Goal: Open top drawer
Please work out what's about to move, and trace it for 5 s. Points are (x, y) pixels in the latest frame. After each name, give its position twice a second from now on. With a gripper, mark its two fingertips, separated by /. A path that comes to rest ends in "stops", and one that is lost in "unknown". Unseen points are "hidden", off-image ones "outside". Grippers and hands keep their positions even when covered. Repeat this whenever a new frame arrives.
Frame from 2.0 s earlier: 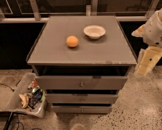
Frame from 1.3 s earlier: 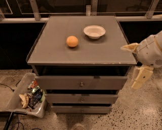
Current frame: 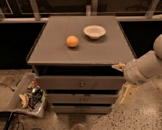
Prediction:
beige two-finger gripper: (112, 67)/(121, 104) (112, 68)/(117, 104) (110, 70)/(112, 105) (108, 70)/(108, 102) (105, 69)/(105, 100) (104, 70)/(104, 99) (103, 71)/(103, 99) (102, 72)/(101, 93) (102, 75)/(100, 88) (101, 76)/(101, 85) (102, 77)/(101, 87)

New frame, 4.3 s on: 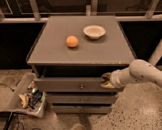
gray top drawer: (81, 81) (81, 82) (81, 82) (81, 83) (81, 83) (81, 83) (81, 84) (81, 85) (80, 86) stops
beige two-finger gripper: (101, 76)/(100, 85) (102, 77)/(101, 86) (102, 77)/(101, 87) (102, 79)/(101, 88) (102, 79)/(101, 88) (102, 80)/(101, 89) (103, 80)/(102, 92) (104, 83)/(102, 93) (104, 85)/(103, 94) (104, 86)/(103, 96) (105, 87)/(104, 97)

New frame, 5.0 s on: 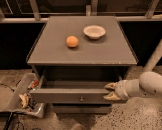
gray top drawer: (81, 87) (81, 87) (81, 87) (80, 90) (80, 92) (80, 93) (80, 93) (80, 93) (80, 93) (80, 95) (80, 96)
beige two-finger gripper: (105, 87)/(104, 97) (105, 87)/(104, 97) (106, 87)/(105, 97) (106, 92)/(106, 103) (107, 96)/(107, 106) (108, 98)/(108, 109) (108, 99)/(107, 110) (108, 99)/(108, 110) (110, 98)/(109, 110) (111, 101)/(110, 112) (112, 104)/(111, 115)

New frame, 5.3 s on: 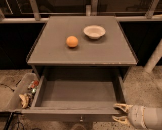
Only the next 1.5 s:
beige two-finger gripper: (113, 106)/(112, 117) (113, 106)/(112, 117) (115, 102)/(117, 123) (116, 98)/(121, 129)

